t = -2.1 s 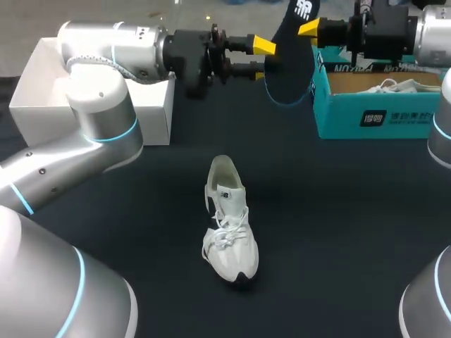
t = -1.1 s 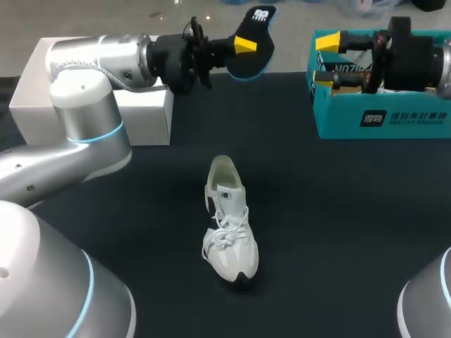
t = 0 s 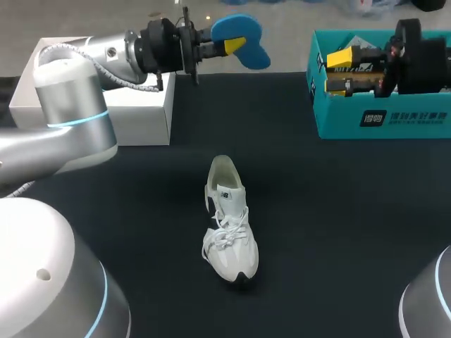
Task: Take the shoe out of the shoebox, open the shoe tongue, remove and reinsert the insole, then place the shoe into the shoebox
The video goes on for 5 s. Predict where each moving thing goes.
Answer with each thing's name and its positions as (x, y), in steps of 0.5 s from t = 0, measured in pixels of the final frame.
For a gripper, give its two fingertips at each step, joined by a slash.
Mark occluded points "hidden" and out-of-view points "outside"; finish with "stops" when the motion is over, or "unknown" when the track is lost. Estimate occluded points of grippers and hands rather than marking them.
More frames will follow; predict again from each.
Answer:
black and blue insole: (243, 39) (241, 46) (242, 55) (248, 67) (252, 76) (253, 78) (264, 81) (273, 84) (273, 90) stops
robot's left gripper: (244, 35)/(244, 38) (240, 32)/(241, 35) (240, 33)/(240, 34) (247, 50)/(247, 49) (252, 53)/(252, 51) (255, 58)/(255, 55) (272, 60)/(272, 57) (280, 62)/(280, 59) (279, 67)/(279, 64) stops
robot's right gripper: (327, 64)/(325, 86) (323, 65)/(322, 87) (321, 63)/(319, 88) (318, 57)/(317, 81) (319, 45)/(332, 65) (312, 51)/(331, 68) (273, 49)/(309, 61) (256, 51)/(302, 61) (248, 59)/(297, 60) (249, 57)/(299, 57) (254, 57)/(303, 58)

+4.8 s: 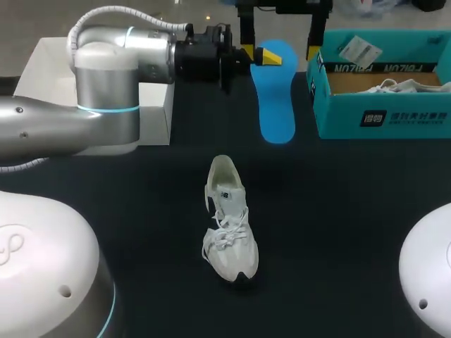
robot's right gripper: (255, 58)/(305, 59) (254, 57)/(303, 58) (254, 57)/(303, 58) (254, 57)/(303, 58) (259, 44)/(308, 52) (291, 42)/(336, 57) (303, 42)/(338, 67) (317, 48)/(340, 80) (327, 48)/(333, 85) (331, 62)/(327, 94) (327, 61)/(325, 92)

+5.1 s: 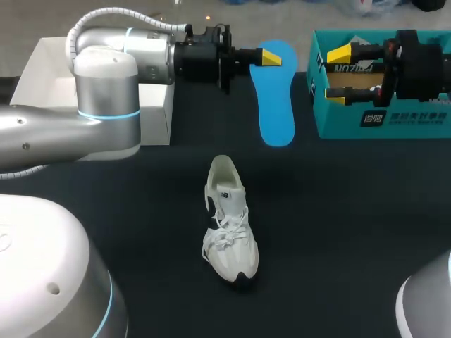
black and blue insole: (275, 90) (274, 74) (273, 58) (273, 44) (278, 35) (282, 28) (282, 28) (282, 33) (285, 50) (284, 59) (289, 65)
robot's left gripper: (280, 66)/(280, 63) (282, 48)/(282, 46) (278, 43)/(278, 42) (279, 27)/(279, 28) (284, 29)/(284, 31) (287, 28)/(287, 32) (287, 31)/(286, 34) (288, 40)/(288, 43) (290, 61)/(290, 63) (289, 72)/(289, 74) (293, 76)/(293, 79)
robot's right gripper: (327, 60)/(325, 92) (327, 61)/(325, 92) (327, 60)/(326, 92) (327, 61)/(325, 92) (327, 61)/(326, 92) (327, 60)/(326, 92) (327, 61)/(326, 92) (327, 61)/(326, 92) (327, 61)/(326, 92) (327, 61)/(326, 92) (308, 56)/(308, 85)

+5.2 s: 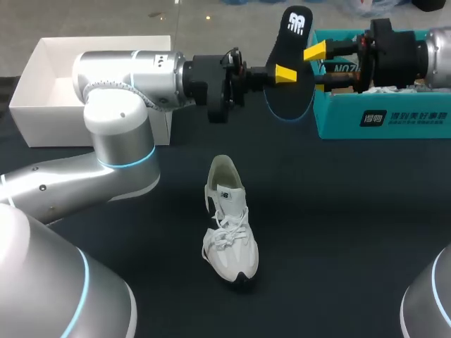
black and blue insole: (291, 67) (292, 68) (293, 69) (293, 69) (296, 71) (299, 74) (297, 71) (286, 64) (272, 58) (254, 53) (240, 57)
robot's left gripper: (295, 78)/(295, 80) (296, 75)/(296, 78) (299, 76)/(299, 79) (299, 79)/(299, 82) (281, 66)/(279, 92) (240, 84)/(229, 114) (179, 96)/(168, 122) (137, 88)/(127, 112) (111, 87)/(101, 111) stops
robot's right gripper: (303, 57)/(304, 79) (299, 62)/(299, 75) (296, 65)/(297, 75) (295, 69)/(295, 70) (298, 67)/(298, 69) (303, 71)/(303, 73) (301, 74)/(301, 76) (288, 66)/(288, 67) (274, 61)/(275, 63) (258, 51)/(258, 52) (243, 52)/(244, 53)

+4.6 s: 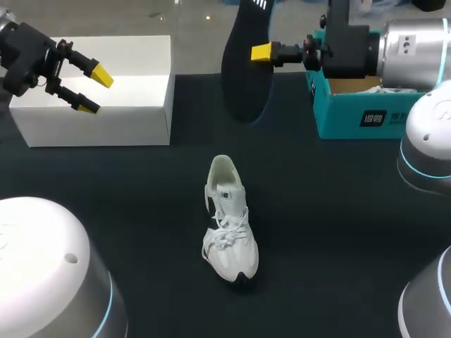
black and blue insole: (249, 52) (238, 58) (226, 77) (223, 90) (220, 100) (215, 99) (209, 119) (206, 121) (205, 119) (203, 123) (202, 132)
robot's right gripper: (252, 54)/(253, 55) (240, 61)/(241, 62) (228, 85)/(229, 86) (223, 108)/(224, 108) (222, 110)/(223, 110) (217, 111)/(218, 111) (211, 129)/(212, 128) (207, 139)/(208, 139) (201, 133)/(202, 133) (202, 139)/(202, 139) (204, 142)/(205, 142)

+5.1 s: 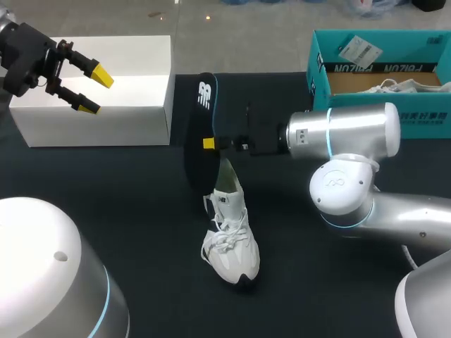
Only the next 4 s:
black and blue insole: (202, 136) (209, 128) (213, 128) (215, 132) (216, 136) (220, 144) (223, 158) stops
robot's right gripper: (204, 145)/(205, 145) (211, 131)/(212, 131) (218, 134)/(219, 133) (224, 136)/(225, 136) (218, 143)/(218, 142) (222, 150)/(222, 150) (225, 167)/(226, 166) (223, 166)/(225, 163) (220, 152)/(220, 151)

